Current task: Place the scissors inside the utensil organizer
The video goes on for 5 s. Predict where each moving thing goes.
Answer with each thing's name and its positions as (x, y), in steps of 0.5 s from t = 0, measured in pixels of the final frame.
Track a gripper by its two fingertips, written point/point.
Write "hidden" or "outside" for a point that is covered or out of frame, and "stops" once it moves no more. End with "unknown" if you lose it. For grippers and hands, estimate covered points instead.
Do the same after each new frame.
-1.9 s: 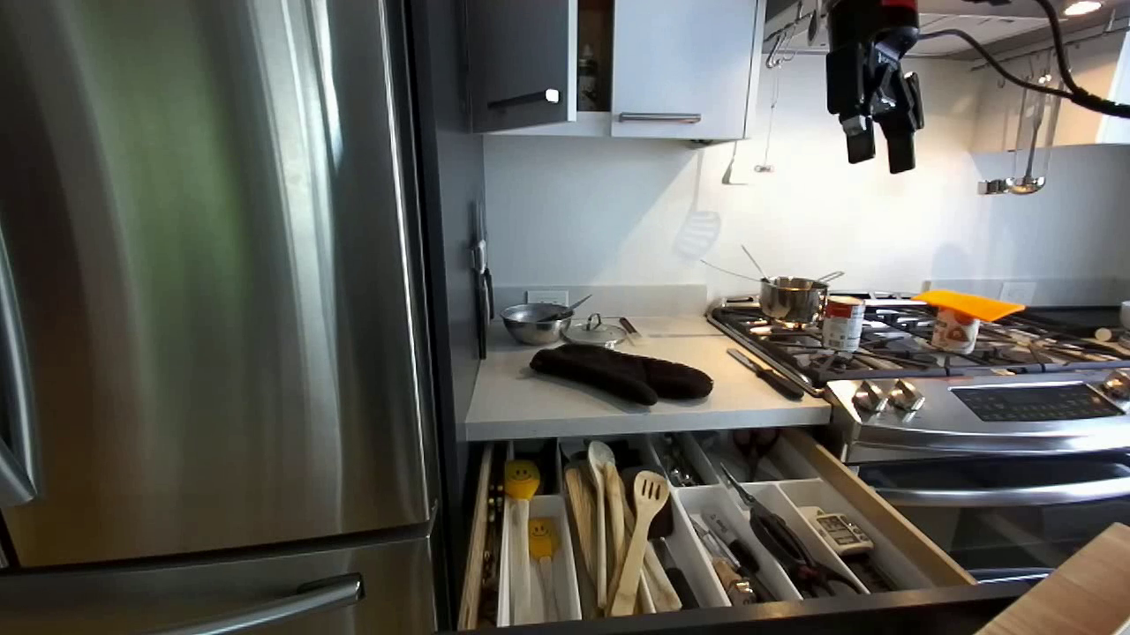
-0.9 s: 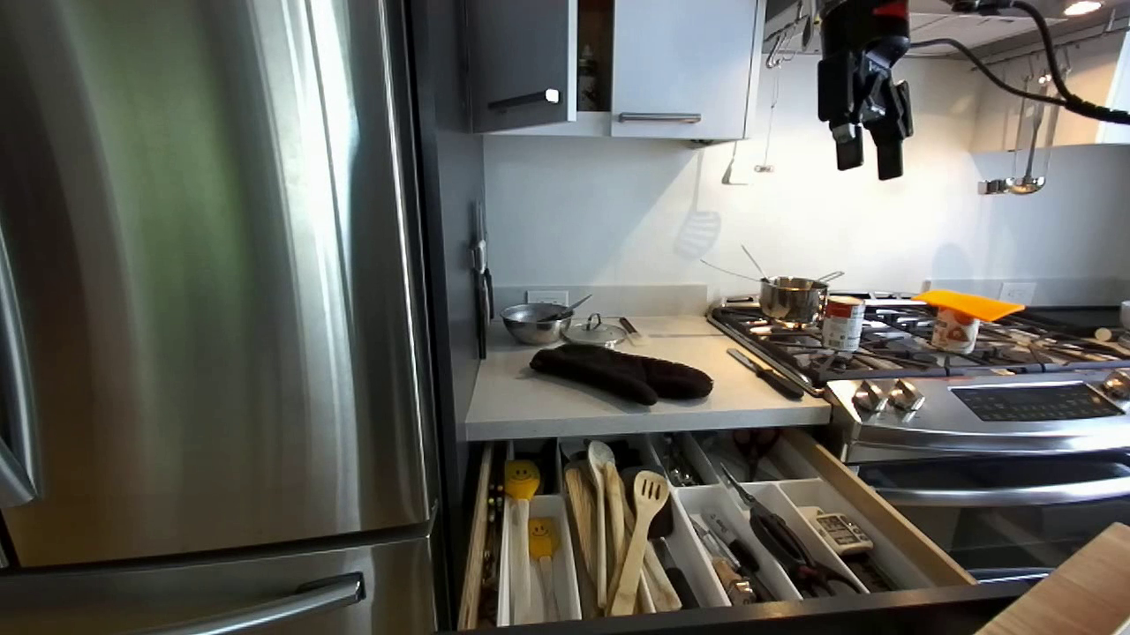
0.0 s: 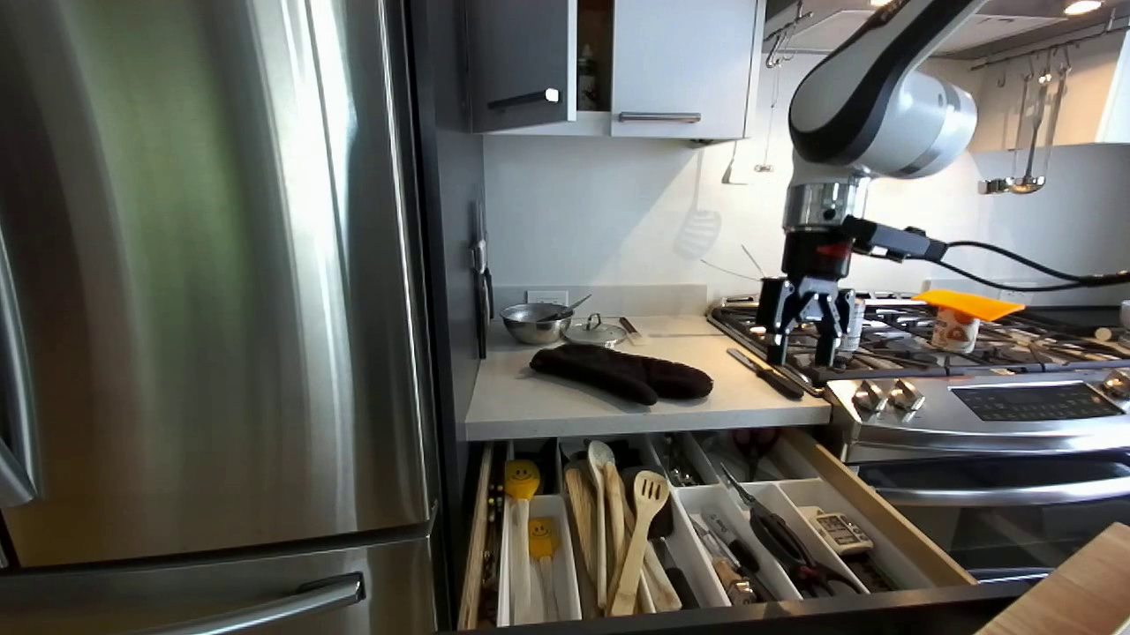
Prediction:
gripper: (822, 365)/(779, 365) (820, 432)/(776, 429) (816, 436)/(773, 433) (793, 446)/(754, 443) (785, 485)/(745, 480) (777, 508)/(737, 503) (769, 529)/(733, 522) (759, 535)/(740, 531) (755, 533)/(751, 532) stops

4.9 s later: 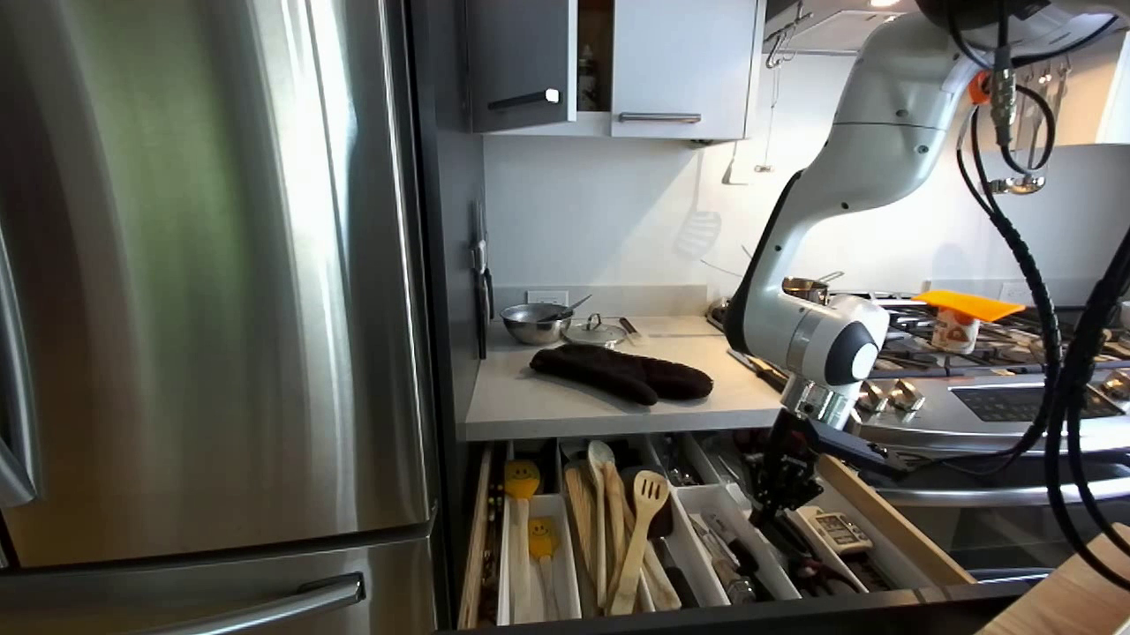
gripper: (760, 529)/(756, 528) (774, 537)/(769, 535) (784, 547)/(779, 546) (785, 553)/(779, 551) (802, 549)/(765, 537) (805, 510)/(749, 494) (820, 485)/(764, 476) (801, 480)/(769, 476) (801, 506)/(800, 506) (797, 516)/(796, 516) (793, 519)/(792, 519)

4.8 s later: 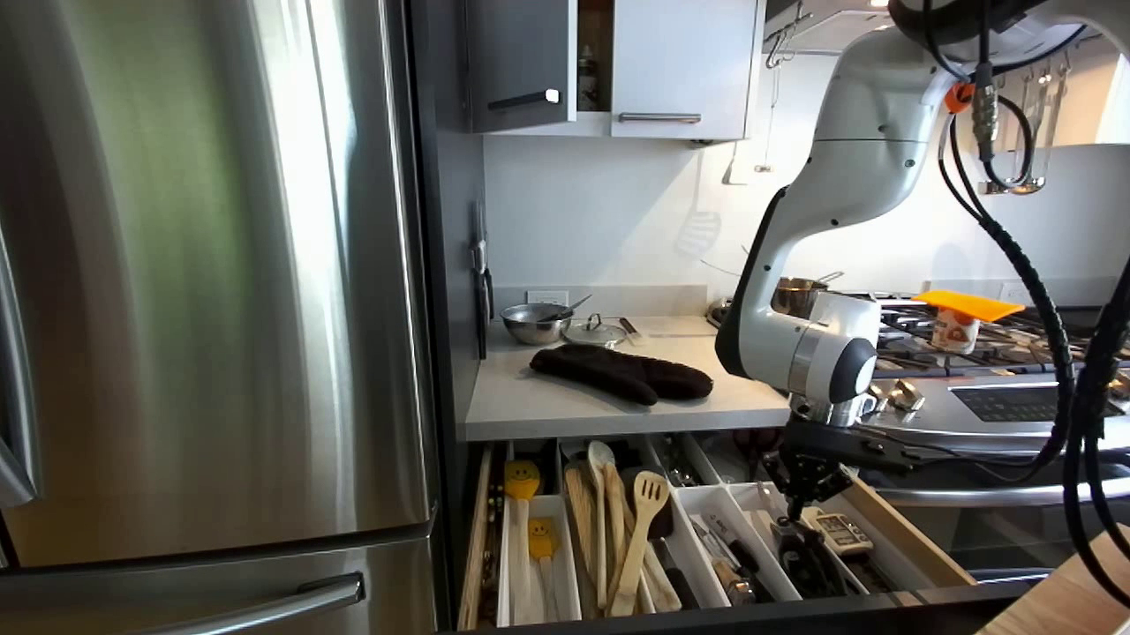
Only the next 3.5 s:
gripper: (793, 518)/(793, 518) (792, 521)/(791, 521) (791, 528)/(790, 528) (785, 520)/(784, 520) (781, 495)/(772, 494) (799, 459)/(759, 460) (783, 395)/(734, 402) (762, 368)/(714, 374)

